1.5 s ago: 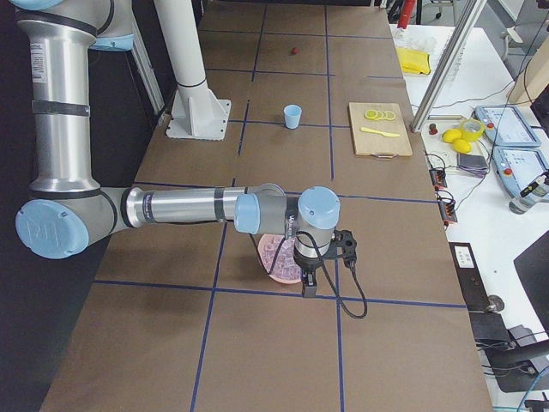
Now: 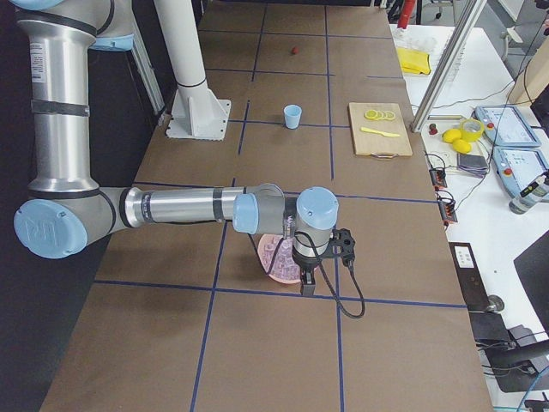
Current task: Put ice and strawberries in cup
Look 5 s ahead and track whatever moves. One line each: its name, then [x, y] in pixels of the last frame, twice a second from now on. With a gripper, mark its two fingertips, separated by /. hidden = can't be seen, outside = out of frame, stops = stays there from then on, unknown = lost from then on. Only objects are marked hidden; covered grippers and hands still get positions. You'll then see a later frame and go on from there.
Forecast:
robot's right gripper: [301, 260]/[304, 290] [302, 255]/[306, 284] [303, 250]/[307, 280] [295, 233]/[299, 260] [281, 229]/[286, 255] [274, 235]/[278, 259] [274, 233]/[276, 255] [283, 232]/[283, 253] [287, 232]/[285, 253] [286, 234]/[284, 253] [285, 239]/[284, 250]

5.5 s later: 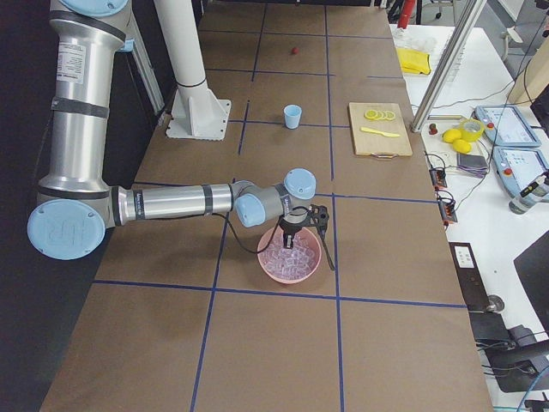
clear ice cube: [288, 247] [289, 214] [290, 181] [291, 154] [290, 133] [289, 111] [290, 106] hidden hidden hidden hidden
robot's right gripper: [287, 238]/[286, 244] [287, 227]/[287, 233] [290, 188]/[289, 194] [292, 132]/[290, 137] [285, 101]/[283, 105] [287, 100]/[285, 104] [289, 103]/[286, 107] [291, 100]/[284, 110] [299, 109]/[291, 120] [295, 143]/[291, 157] [288, 183]/[290, 199]

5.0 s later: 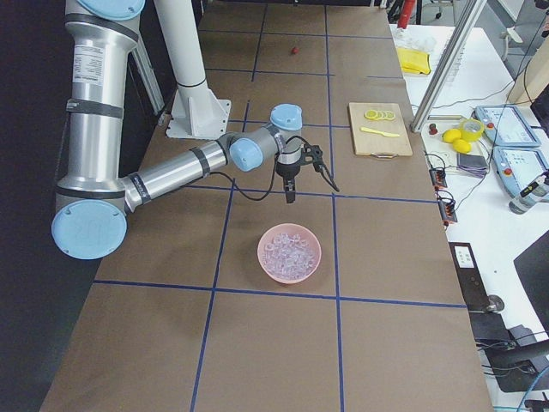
clear ice cube: [295, 267] [295, 267] [295, 267] [295, 267] [295, 267] [295, 267] [295, 267] [295, 267] [295, 261] [294, 252] [294, 216]
robot's right gripper: [288, 185]/[290, 201] [284, 212]/[292, 230] [283, 225]/[294, 246] [281, 240]/[291, 261] [282, 248]/[292, 268] [284, 250]/[294, 270] [284, 253]/[293, 271] [285, 257]/[291, 270] [287, 260]/[290, 266] [289, 250]/[292, 255] [288, 222]/[290, 227]

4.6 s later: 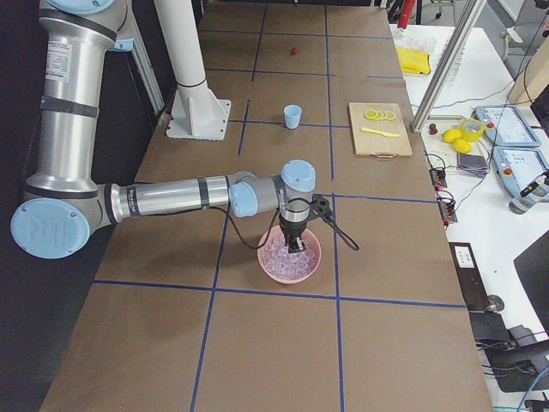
clear ice cube: [294, 251] [294, 206] [293, 162] [292, 140] [291, 118] hidden hidden hidden hidden hidden hidden
robot's right gripper: [289, 245]/[291, 251] [288, 211]/[290, 217] [293, 154]/[293, 159] [288, 114]/[286, 118] [289, 103]/[286, 107] [290, 106]/[288, 110] [293, 102]/[286, 113] [296, 102]/[288, 115] [294, 112]/[286, 125] [292, 147]/[284, 159] [286, 200]/[277, 218]

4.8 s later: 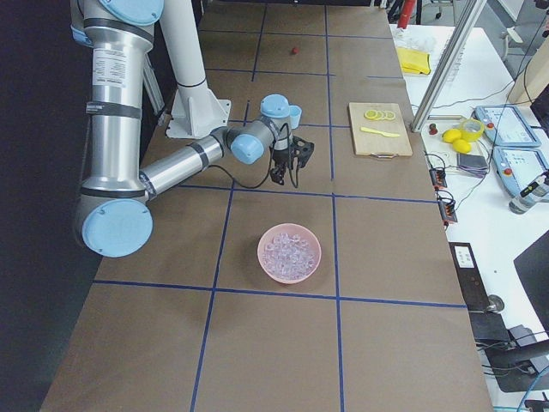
clear ice cube: [282, 265] [282, 265] [282, 265] [282, 265] [282, 265] [282, 262] [282, 258] [282, 243] [284, 197] [286, 151] [287, 124]
robot's right gripper: [290, 171]/[282, 186] [287, 224]/[274, 244] [298, 239]/[283, 257] [298, 250]/[282, 267] [298, 252]/[283, 268] [298, 253]/[285, 266] [294, 257]/[289, 262] [297, 243]/[293, 248] [299, 205]/[296, 210] [297, 146]/[294, 150] [292, 106]/[289, 109]

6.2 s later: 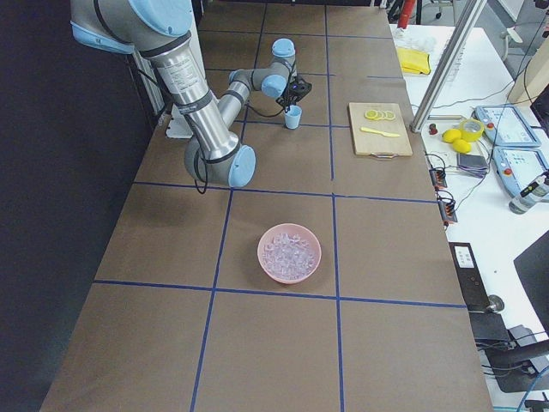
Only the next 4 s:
robot's left gripper: [292, 0]/[292, 6] [292, 1]/[292, 7] [293, 13]/[291, 19] [291, 36]/[290, 43] [293, 44]/[293, 52] [296, 48]/[295, 56] stops
robot's right gripper: [294, 104]/[288, 109] [297, 100]/[288, 109] [299, 104]/[284, 118] [294, 121]/[279, 137] [293, 125]/[278, 141] stops

